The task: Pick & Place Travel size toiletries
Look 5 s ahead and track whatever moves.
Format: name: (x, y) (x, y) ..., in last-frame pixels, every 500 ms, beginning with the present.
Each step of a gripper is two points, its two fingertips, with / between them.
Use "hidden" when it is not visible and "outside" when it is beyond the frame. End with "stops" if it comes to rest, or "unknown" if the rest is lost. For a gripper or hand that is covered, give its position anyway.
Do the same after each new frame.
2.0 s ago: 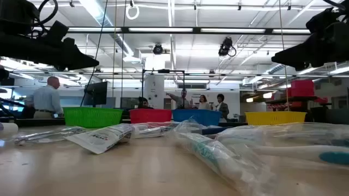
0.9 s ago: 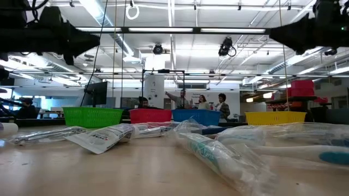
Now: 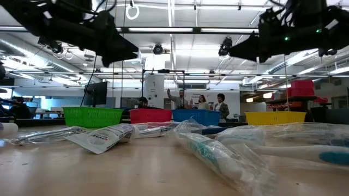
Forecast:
wrapped white toothbrush: (155, 127) (155, 127) (155, 127) (154, 127) (144, 117) (127, 100) (110, 83) (103, 100) (100, 108) stops
robot's left gripper: (139, 57)/(140, 51) (167, 82)/(168, 77) (161, 119)/(163, 117) (147, 135)/(149, 135) (146, 133)/(146, 133) (135, 82)/(135, 82) (108, 76)/(108, 76) (103, 103)/(103, 103) (95, 113)/(97, 113) (101, 103)/(106, 104) (108, 88)/(113, 85)
robot's right gripper: (227, 53)/(229, 56) (223, 66)/(226, 69) (223, 65)/(226, 68) (223, 65)/(226, 68) (223, 66)/(226, 68) (223, 65)/(224, 68) (223, 65)/(224, 68) (223, 65)/(224, 68) (223, 65)/(224, 68) (223, 67)/(224, 70) (225, 72)/(226, 77)

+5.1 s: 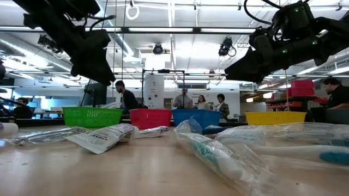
wrapped silver grooming tool: (48, 136) (48, 136) (48, 136) (48, 136) (54, 134) (75, 128) (107, 120) (139, 111) (150, 113) hidden hidden
robot's left gripper: (110, 84)/(114, 80) (108, 82)/(113, 76) (67, 108)/(76, 103) (60, 125)/(72, 124) (53, 141)/(60, 142) (99, 117)/(101, 116) (143, 88)/(145, 87) (152, 104)/(153, 104) (152, 110)/(154, 110) (151, 113)/(153, 113) (150, 108)/(154, 108)
robot's right gripper: (225, 72)/(226, 78) (225, 71)/(226, 77) (227, 75)/(227, 80) (226, 73)/(227, 78) (225, 74)/(226, 79) (225, 74)/(226, 79) (225, 73)/(226, 78) (226, 76)/(227, 80) (227, 79)/(228, 84) (227, 79)/(228, 84) (230, 79)/(230, 85)

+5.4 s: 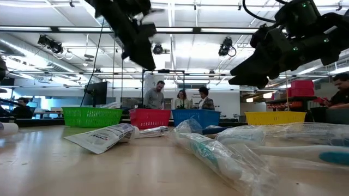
dark blue razor: (219, 131) (219, 131) (219, 131) (218, 131) (205, 95) (196, 77) (197, 94) (197, 107) hidden hidden hidden
robot's left gripper: (151, 69)/(154, 68) (144, 60)/(145, 58) (140, 63)/(142, 60) (140, 64)/(141, 61) (139, 66)/(140, 63) (139, 66)/(141, 63) (138, 66)/(140, 64) (137, 67)/(140, 65) (137, 67)/(140, 65) (137, 67)/(140, 65) (136, 70)/(138, 68)
robot's right gripper: (231, 73)/(229, 82) (221, 75)/(218, 86) (215, 127)/(214, 131) (217, 139)/(216, 138) (203, 101)/(203, 102) (191, 75)/(191, 75) (198, 103)/(198, 102) (197, 113)/(196, 112) (198, 115)/(196, 112) (194, 90)/(193, 90) (213, 75)/(212, 82)

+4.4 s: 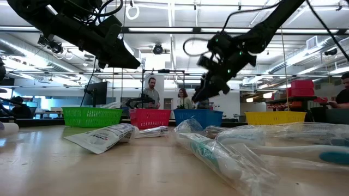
clear plastic toiletry packet: (303, 132) (303, 132) (303, 132) (303, 132) (303, 132) (303, 132) (303, 132) (303, 132) (304, 133) (305, 133) (278, 96)
robot's right gripper: (194, 99)/(193, 97) (207, 73)/(205, 78) (240, 89)/(239, 94) (258, 111)/(259, 113) (263, 112)/(262, 116) (300, 105)/(281, 111) (337, 121)/(321, 128) (311, 123)/(306, 128) (316, 144)/(311, 143) (307, 138)/(304, 137) (273, 104)/(271, 104)

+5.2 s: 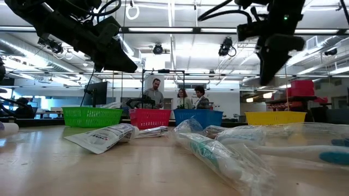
clear plastic toiletry packet: (267, 82) (269, 94) (270, 107) (271, 115) hidden hidden hidden hidden hidden hidden hidden
wrapped green and white toothbrush: (217, 156) (217, 156) (217, 156) (217, 156) (217, 156) (217, 156) (217, 156) (217, 156) (215, 154) (225, 152) (202, 78)
white toothpaste tube: (103, 138) (103, 138) (103, 138) (103, 138) (103, 138) (103, 138) (103, 138) (103, 138) (103, 138) (103, 138) (117, 137)
robot's left gripper: (134, 71)/(137, 68) (135, 70)/(137, 68) (135, 70)/(137, 68) (135, 70)/(137, 68) (143, 51)/(143, 46) (163, 28)/(161, 22) (198, 36)/(195, 29) (200, 89)/(181, 84) (201, 144)/(179, 149) (189, 158)/(181, 160) (177, 84)/(175, 83)
robot's right gripper: (264, 82)/(263, 81) (267, 91)/(269, 89) (266, 110)/(268, 109) (271, 119)/(276, 116) (257, 103)/(264, 101) (236, 87)/(239, 91) (231, 77)/(233, 83) (224, 70)/(227, 78) (221, 66)/(224, 75) stops

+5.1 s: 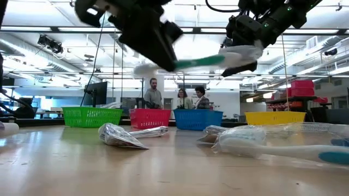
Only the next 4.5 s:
wrapped green and white toothbrush: (196, 63) (156, 47) (117, 65) (103, 90) (100, 97) (98, 100) (98, 103) (101, 107) stops
robot's left gripper: (175, 69)/(174, 69) (149, 43)/(149, 44) (114, 64)/(114, 64) (106, 91)/(106, 91) (96, 98)/(96, 98) (98, 100)/(99, 100) (96, 103)/(98, 103) (95, 101)/(101, 102) (126, 77)/(129, 74) (135, 52)/(136, 45)
robot's right gripper: (222, 66)/(224, 75) (222, 67)/(225, 75) (222, 68)/(225, 75) (222, 68)/(224, 75) (222, 68)/(224, 75) (222, 69)/(224, 75) (222, 69)/(224, 75) (222, 69)/(225, 76) (222, 69)/(225, 77) (215, 79)/(218, 85)

